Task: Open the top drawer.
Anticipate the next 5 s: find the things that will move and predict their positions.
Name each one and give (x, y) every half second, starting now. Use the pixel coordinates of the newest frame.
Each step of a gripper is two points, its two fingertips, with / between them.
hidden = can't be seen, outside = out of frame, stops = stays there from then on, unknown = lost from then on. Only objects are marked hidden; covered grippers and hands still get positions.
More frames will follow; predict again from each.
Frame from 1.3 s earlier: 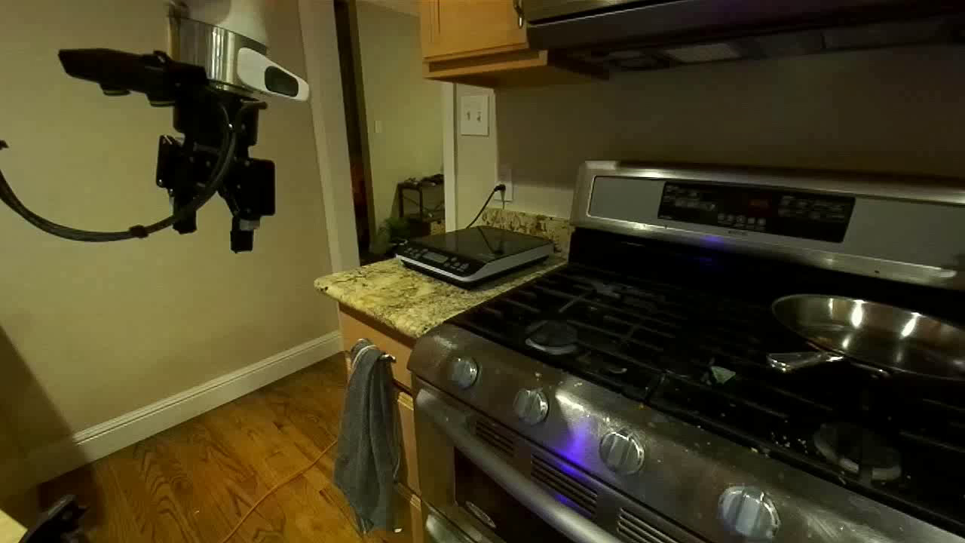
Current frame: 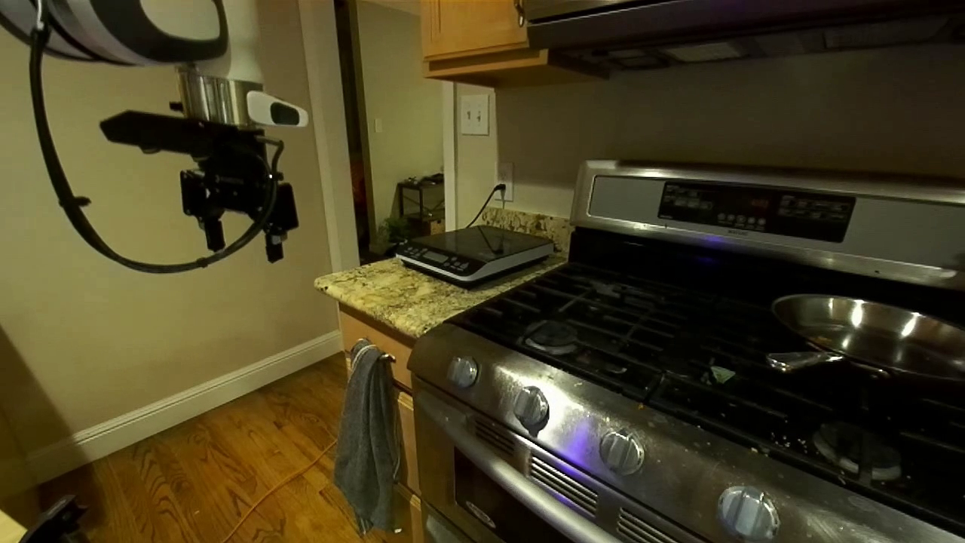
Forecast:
gripper: (277, 259)/(223, 250) (265, 280)/(209, 273) (274, 276)/(218, 273) (297, 292)/(243, 300) (298, 299)/(245, 308) (313, 309)/(262, 321) (322, 327)/(273, 341) (322, 327)/(273, 342) (336, 329)/(290, 349) (319, 324)/(277, 348) (322, 314)/(285, 341)

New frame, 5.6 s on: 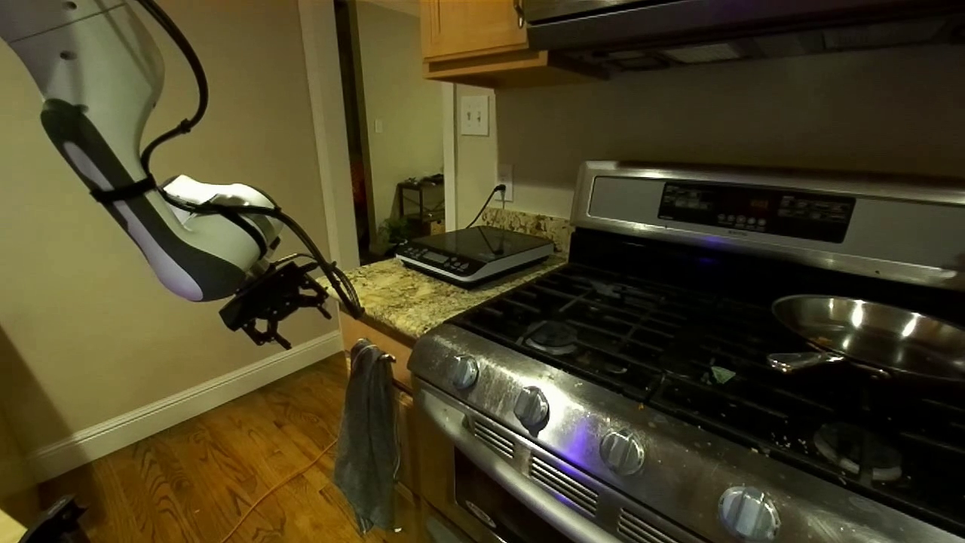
gripper: (326, 318)/(289, 345) (330, 325)/(295, 355) (335, 336)/(303, 368) (347, 341)/(317, 373) (348, 340)/(317, 372) (347, 340)/(317, 372) (350, 341)/(320, 373) (361, 342)/(335, 375) (369, 341)/(344, 375) (376, 347)/(361, 369) (375, 352)/(370, 360)

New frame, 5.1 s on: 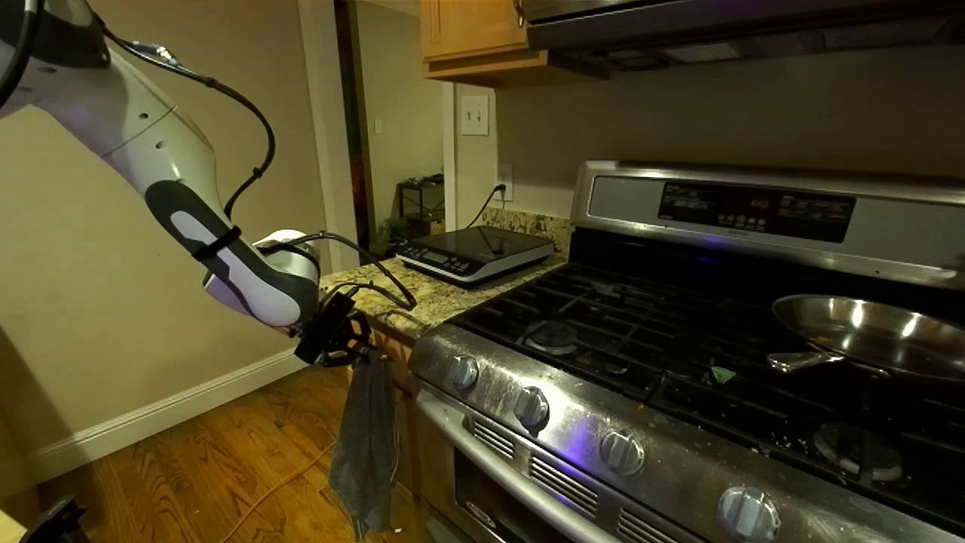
gripper: (375, 352)/(370, 360) (373, 351)/(368, 360) (309, 383)/(302, 393) (294, 392)/(284, 405) (336, 351)/(315, 384) (359, 330)/(338, 367) (366, 329)/(343, 364) (370, 337)/(345, 370) (374, 346)/(349, 378) (375, 351)/(353, 379) (378, 353)/(368, 367)

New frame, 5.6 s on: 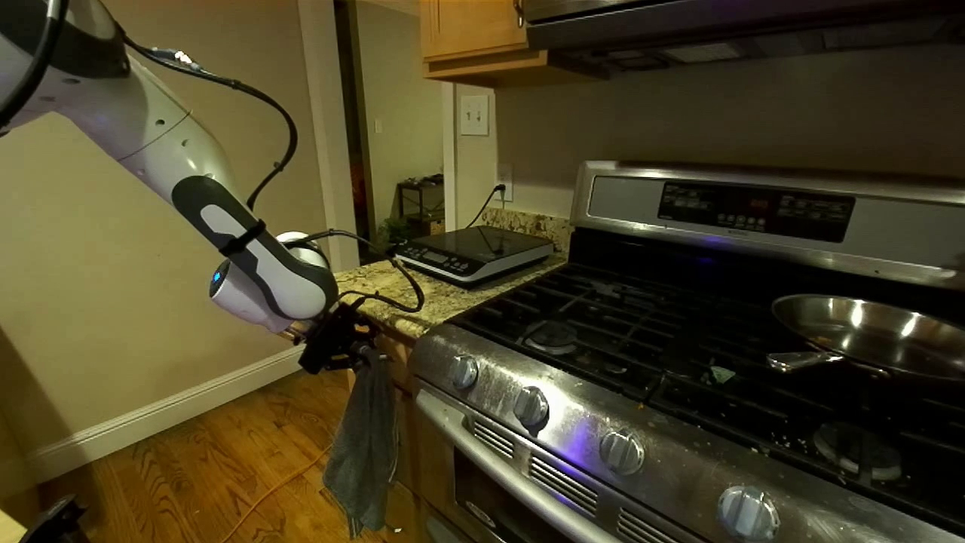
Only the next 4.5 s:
wooden drawer with metal handle: (377, 347) (377, 347) (377, 347) (376, 348) (362, 358) (348, 369) (336, 379) stops
grey towel: (362, 445) (361, 447) (360, 449) (357, 452) (326, 465) (295, 478) (269, 488) (272, 485) stops
gripper: (377, 354)/(371, 363) (376, 354)/(371, 363) (373, 355)/(368, 365) (367, 358)/(362, 367) (364, 360)/(358, 369) (327, 376)/(320, 386) (278, 399)/(269, 408) (271, 400)/(242, 427) (250, 352)/(209, 388) (252, 326)/(210, 360)

